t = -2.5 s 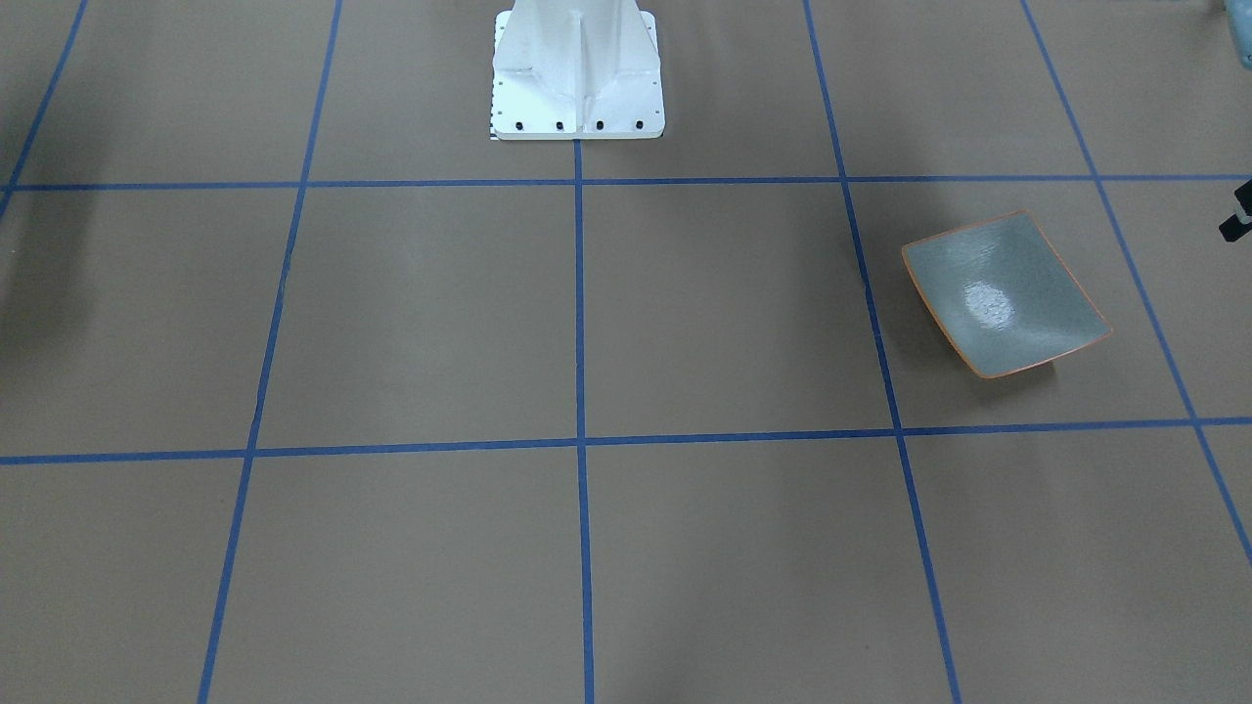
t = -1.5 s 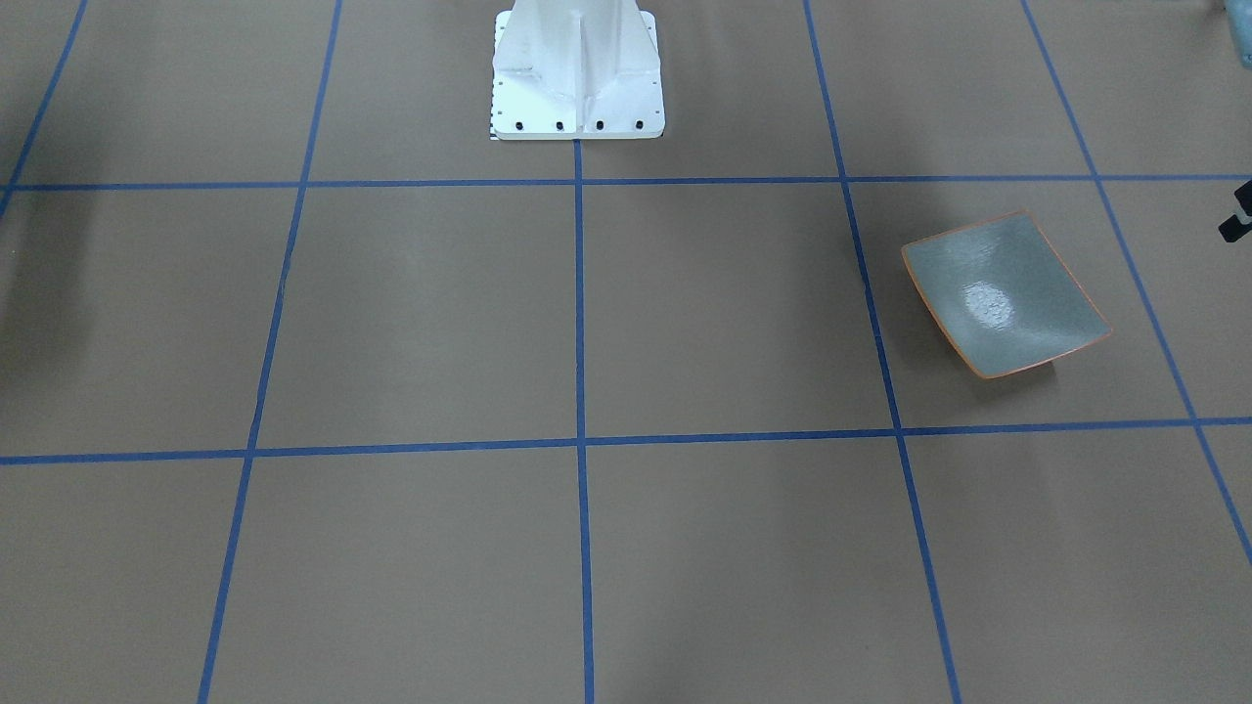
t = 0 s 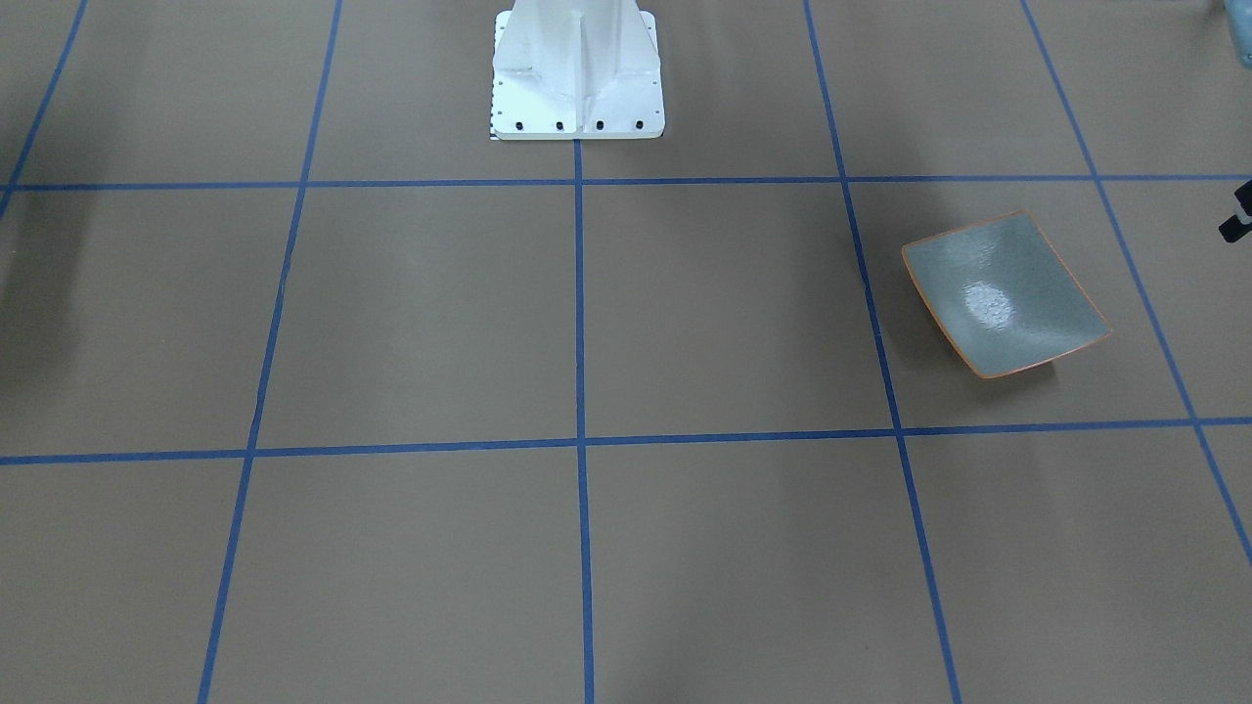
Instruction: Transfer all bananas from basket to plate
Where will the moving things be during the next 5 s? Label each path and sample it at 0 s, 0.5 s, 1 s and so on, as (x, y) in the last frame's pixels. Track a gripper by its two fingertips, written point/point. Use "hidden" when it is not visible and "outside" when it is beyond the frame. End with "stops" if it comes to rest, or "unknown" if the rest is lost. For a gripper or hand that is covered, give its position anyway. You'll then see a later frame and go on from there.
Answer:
curved yellow banana: hidden hidden hidden hidden hidden (370, 352) (507, 318) (595, 276) (633, 248) (638, 230) (643, 212)
robot's left gripper: outside/(1226, 238) outside/(1225, 237) outside/(1225, 237) outside/(1215, 252) (1210, 309)/(1139, 302) (1024, 332)/(956, 316) (868, 320)/(804, 296) (805, 311)/(745, 274) (754, 274)/(700, 228) (721, 250)/(679, 191) (706, 230)/(669, 164)
robot's right gripper: outside outside outside outside (186, 382)/(147, 384) (368, 348)/(333, 355) (512, 312)/(480, 323) (611, 267)/(580, 284) (643, 245)/(616, 268) (647, 223)/(624, 251) (645, 208)/(623, 237)

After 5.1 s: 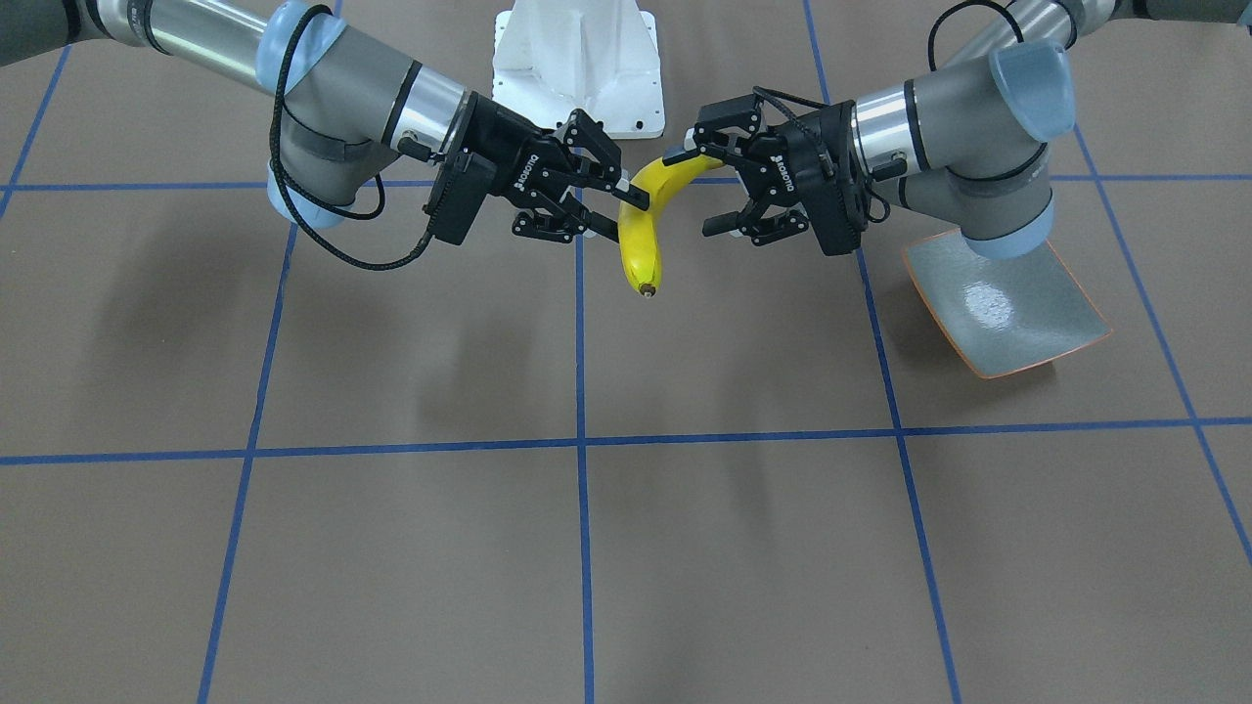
curved yellow banana: (644, 209) (646, 202) (649, 196) (655, 195) (660, 198) (676, 203) (854, 230) (921, 251) (983, 273) (1021, 285) (1032, 288)
robot's left gripper: (703, 226)/(667, 160) (685, 210)/(652, 142) (676, 203)/(646, 140) (667, 197)/(639, 138) (653, 182)/(638, 152) (674, 186)/(659, 158) (828, 203)/(814, 187) (952, 235)/(940, 231) (990, 263)/(973, 264) (1001, 268)/(983, 273) (1015, 271)/(997, 277)
robot's right gripper: (644, 205)/(623, 234) (646, 190)/(626, 221) (650, 182)/(630, 213) (654, 175)/(634, 207) (647, 171)/(629, 204) (605, 143)/(572, 212) (470, 230)/(434, 280) (371, 317)/(320, 353) (341, 352)/(283, 381) (327, 367)/(268, 392) (315, 374)/(256, 398)

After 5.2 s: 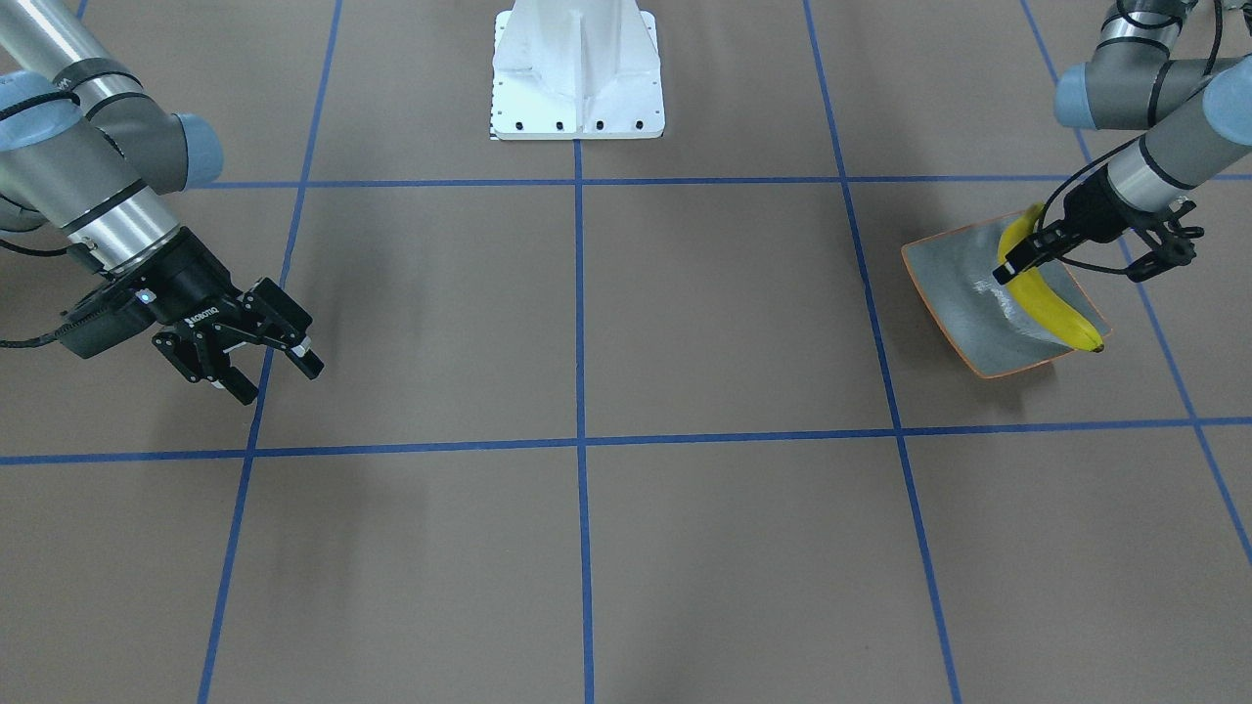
robot's left gripper: (1015, 273)/(997, 279) (1010, 277)/(992, 284) (1014, 273)/(982, 284) (1040, 262)/(1001, 271) (1132, 266)/(1090, 263) (1235, 299)/(1175, 296) outside/(1204, 297) stops
robot's right gripper: (314, 375)/(254, 398) (313, 375)/(253, 399) (312, 375)/(252, 399) (301, 376)/(242, 399) (148, 384)/(82, 404) outside outside outside outside outside outside

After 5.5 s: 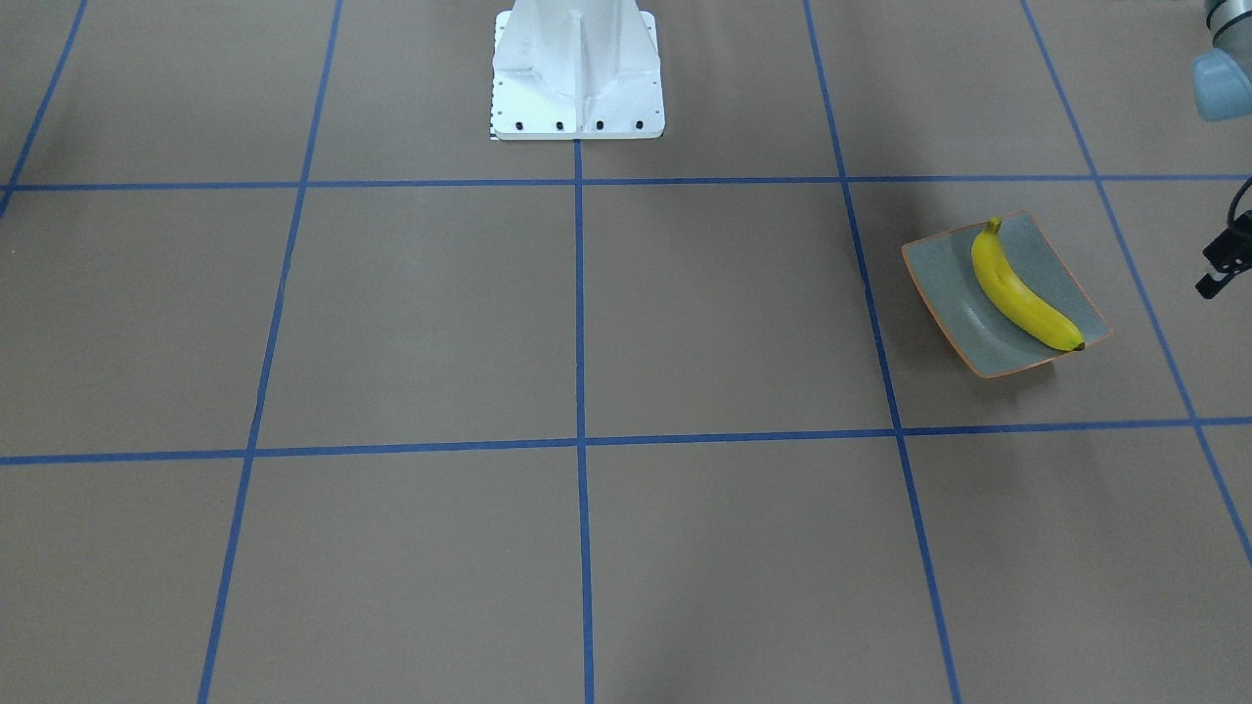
robot's left gripper: outside/(1203, 296) outside/(1203, 297) outside/(1203, 298) outside/(1203, 298) outside/(1203, 298) outside/(1203, 297) outside/(1201, 295) outside/(1199, 295) outside/(1197, 304) (1235, 357)/(1169, 355) (1138, 407)/(1075, 408)

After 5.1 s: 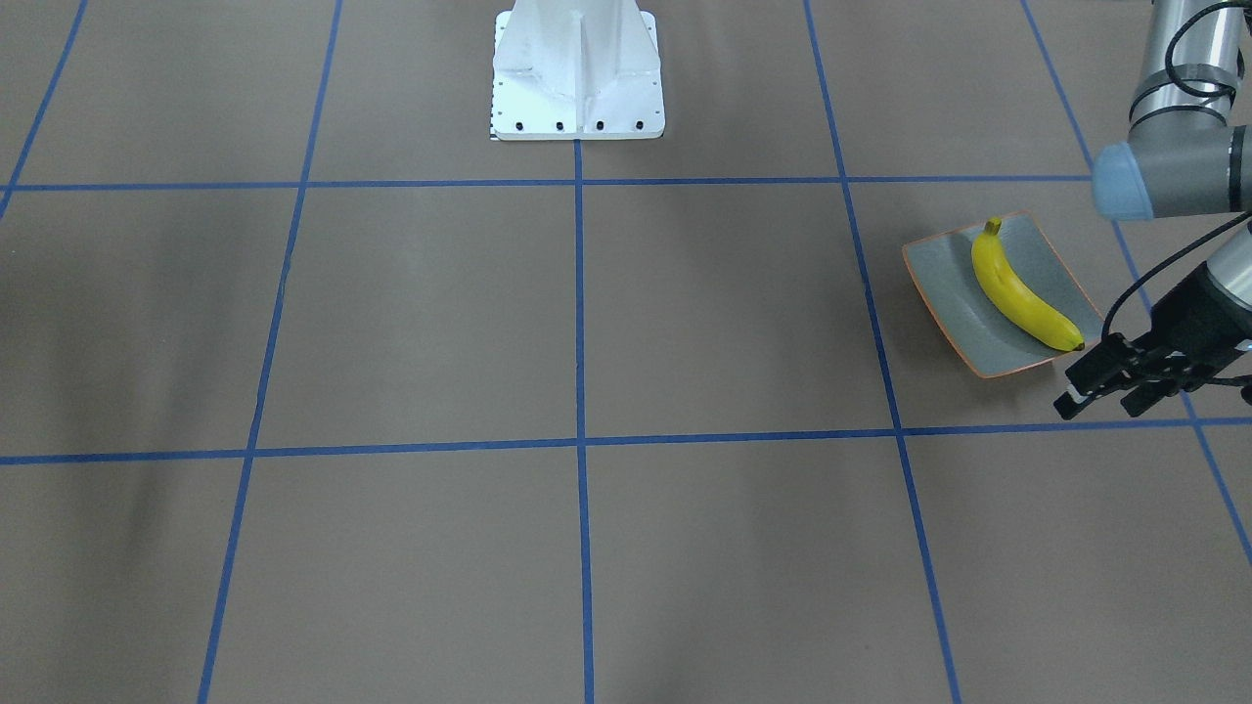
straighter yellow banana: hidden hidden (351, 458) (451, 399) (552, 340) (621, 300) (630, 298) (639, 295) (670, 292) (748, 286) (816, 282)
robot's left gripper: (1125, 411)/(1062, 412) (1053, 419)/(991, 422) (985, 419)/(925, 422) (902, 393)/(843, 388) (789, 354)/(729, 341) (715, 311)/(658, 290) (681, 287)/(624, 261) (666, 280)/(614, 255) (641, 274)/(618, 263) (656, 278)/(633, 268) (813, 281)/(797, 280)
robot's right gripper: outside (203, 457)/(164, 457) (419, 396)/(390, 401) (534, 308)/(508, 323) (612, 255)/(587, 273) (648, 236)/(624, 257) (656, 231)/(634, 254) (663, 225)/(641, 248) (665, 221)/(642, 246) (603, 190)/(562, 246) (476, 272)/(432, 312)

